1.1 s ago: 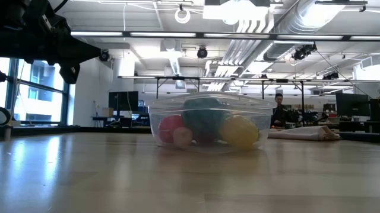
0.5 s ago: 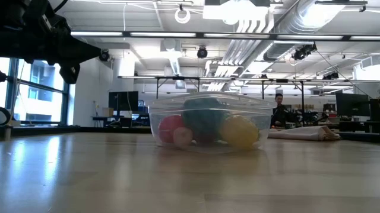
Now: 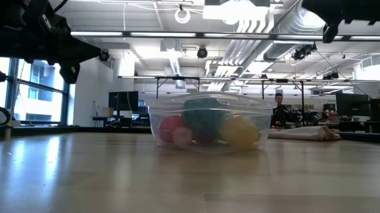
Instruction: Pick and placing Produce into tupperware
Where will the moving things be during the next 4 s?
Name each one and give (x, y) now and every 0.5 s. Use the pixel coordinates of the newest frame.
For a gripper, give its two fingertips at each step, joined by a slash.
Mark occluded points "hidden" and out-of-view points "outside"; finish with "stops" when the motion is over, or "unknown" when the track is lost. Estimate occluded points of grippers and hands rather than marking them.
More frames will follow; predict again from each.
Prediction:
robot's right gripper: (301, 19)/(301, 19) (291, 51)/(291, 51) (289, 73)/(289, 73) (290, 85)/(290, 85) stops

